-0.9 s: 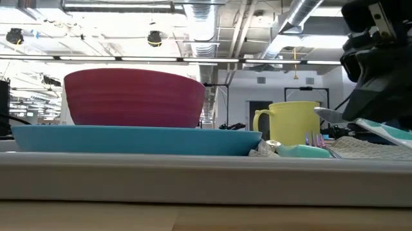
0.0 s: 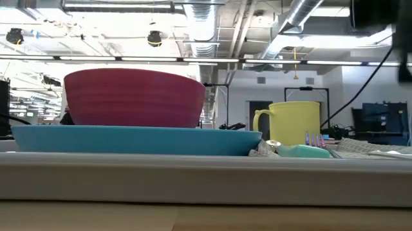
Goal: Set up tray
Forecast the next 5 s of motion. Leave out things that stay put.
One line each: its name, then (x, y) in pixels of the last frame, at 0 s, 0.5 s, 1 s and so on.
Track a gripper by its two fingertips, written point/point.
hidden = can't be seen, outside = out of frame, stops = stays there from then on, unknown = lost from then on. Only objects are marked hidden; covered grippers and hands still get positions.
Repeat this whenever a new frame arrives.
robot's left gripper: outside outside (96, 12)/(92, 7) (93, 1)/outside (110, 20)/(106, 16) (119, 39)/(117, 35) (107, 38)/(104, 35) (108, 56)/(105, 53) (109, 60)/(106, 57) stops
robot's right gripper: (406, 38)/(406, 58) (369, 0)/(363, 8) (371, 18)/(365, 21) outside outside (389, 18)/(383, 20) (375, 24)/(370, 26) stops

